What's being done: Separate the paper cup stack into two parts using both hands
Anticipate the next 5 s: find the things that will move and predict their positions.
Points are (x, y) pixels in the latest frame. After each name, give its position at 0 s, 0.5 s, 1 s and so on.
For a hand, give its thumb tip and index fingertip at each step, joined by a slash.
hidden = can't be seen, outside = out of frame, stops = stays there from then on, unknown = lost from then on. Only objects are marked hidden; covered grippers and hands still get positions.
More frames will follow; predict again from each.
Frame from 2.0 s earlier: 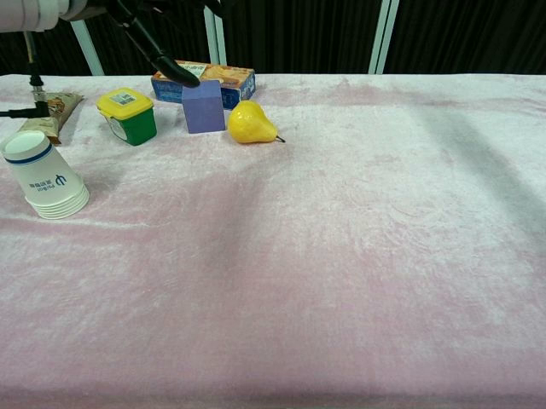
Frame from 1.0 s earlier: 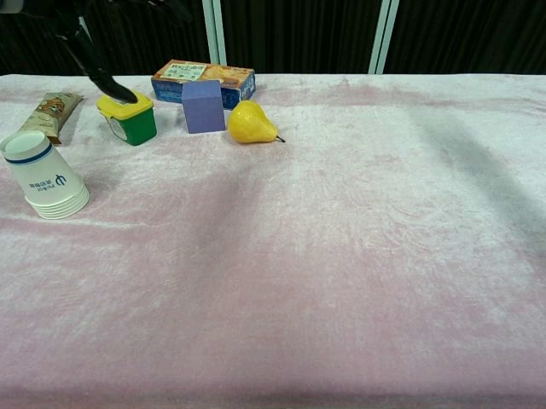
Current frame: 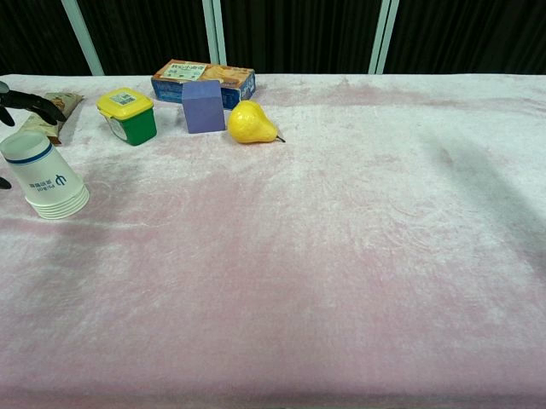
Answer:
single white paper cup: (42, 170) (42, 170) (39, 171) (43, 161) (166, 78) (253, 38) (274, 42) (286, 46) (296, 53) (310, 62) (317, 66)
stack of white paper cups: (47, 178) (47, 178) (44, 180) (49, 170) (181, 85) (270, 38) (292, 42) (304, 45) (315, 51) (328, 60) (336, 62)
left robot hand: (10, 186)/(65, 119) (30, 187)/(77, 134) (38, 182)/(73, 153) (45, 171)/(66, 149) (165, 65)/(182, 58) (249, 12)/(258, 27) (269, 16)/(279, 33) (280, 20)/(291, 38) (290, 27)/(300, 44) (303, 36)/(313, 53) (309, 40)/(319, 58)
right robot hand: outside outside outside outside outside outside (467, 6)/(452, 0) (432, 14)/(416, 0) (395, 25)/(379, 0) (372, 33)/(363, 0) (369, 37)/(363, 4)

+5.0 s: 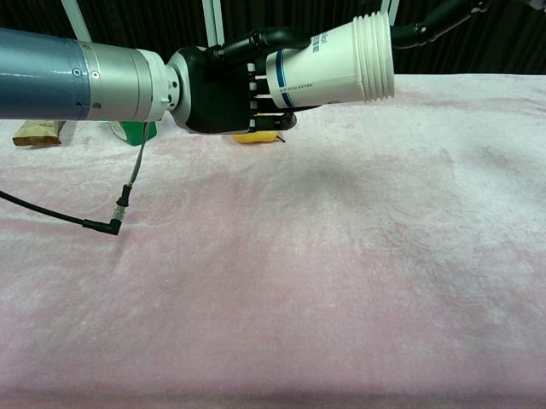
single white paper cup: (317, 66) (322, 71) (327, 79) (326, 79) (327, 76) (316, 77) (269, 99) (198, 119) (123, 122) (102, 150) (101, 176)
stack of white paper cups: (336, 62) (341, 66) (346, 73) (346, 74) (346, 72) (366, 68) (407, 63) (445, 112) (473, 162) (474, 202) (471, 212)
left robot hand: (309, 40)/(319, 58) (313, 45)/(323, 62) (317, 54)/(327, 69) (316, 54)/(326, 69) (313, 50)/(324, 66) (303, 52)/(314, 66) (260, 72)/(269, 77) (195, 108)/(209, 94) (124, 129)/(145, 109) (104, 159)/(123, 138) (95, 176)/(119, 150)
right robot hand: (369, 37)/(363, 4) (371, 43)/(369, 21) (373, 46)/(373, 25) (375, 47)/(377, 26) (381, 45)/(386, 26) (401, 37)/(406, 19) (450, 35)/(451, 17) (476, 82)/(476, 68) (484, 131)/(486, 120) (474, 173)/(476, 163) (465, 186)/(468, 175)

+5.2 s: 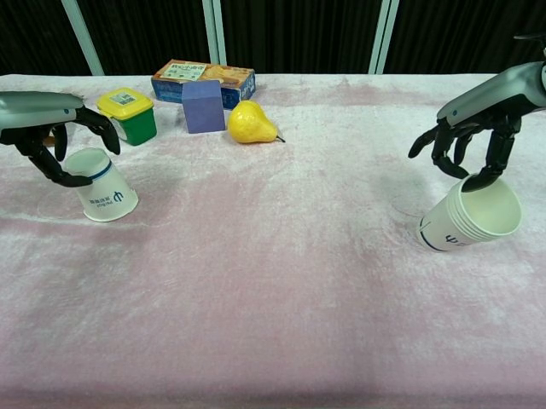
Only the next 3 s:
stack of white paper cups: (470, 214) (460, 208) (457, 206) (451, 203) (442, 197) stops
left robot hand: (91, 181)/(118, 153) (87, 180)/(121, 136) (84, 177)/(120, 131) (82, 170)/(117, 123) (80, 159)/(116, 112) outside outside
right robot hand: (462, 188)/(466, 176) (453, 182)/(457, 170) (450, 180)/(454, 168) (451, 176)/(428, 148) (451, 168)/(392, 118) outside outside

